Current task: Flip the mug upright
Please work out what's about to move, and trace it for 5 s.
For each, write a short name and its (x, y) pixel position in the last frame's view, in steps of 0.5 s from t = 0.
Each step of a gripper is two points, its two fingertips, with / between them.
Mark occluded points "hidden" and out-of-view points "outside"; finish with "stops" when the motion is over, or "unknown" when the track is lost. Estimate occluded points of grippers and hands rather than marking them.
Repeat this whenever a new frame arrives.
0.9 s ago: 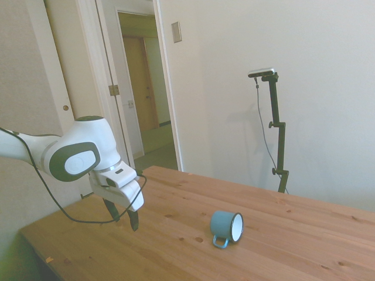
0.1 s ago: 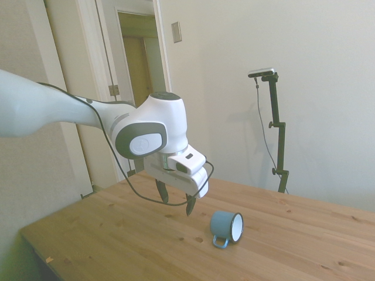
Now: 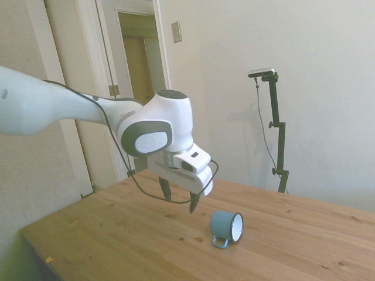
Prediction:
blue enamel mug: (226, 228) (226, 228) (226, 228) (226, 228) (226, 228) (226, 228) (226, 228) (218, 225) (211, 223) (215, 214) (214, 212)
gripper: (190, 211)/(169, 200) (241, 221)/(217, 206) (252, 220)/(229, 205) (242, 225)/(221, 208) (230, 223)/(212, 205) (226, 224)/(208, 205) (223, 223)/(207, 204) (218, 218)/(209, 207) (214, 213)/(210, 208) (216, 207)/(216, 207) (206, 196)/(206, 196)

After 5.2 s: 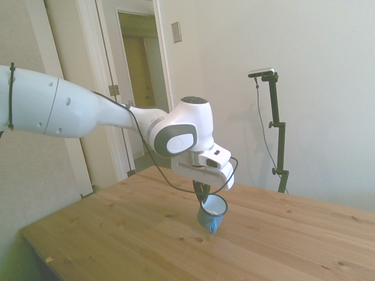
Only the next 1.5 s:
blue enamel mug: (212, 213) (216, 220) (223, 225) (226, 226)
gripper: (204, 201)/(204, 201) (204, 209)/(204, 209) (215, 215)/(215, 215) (215, 216)/(215, 216)

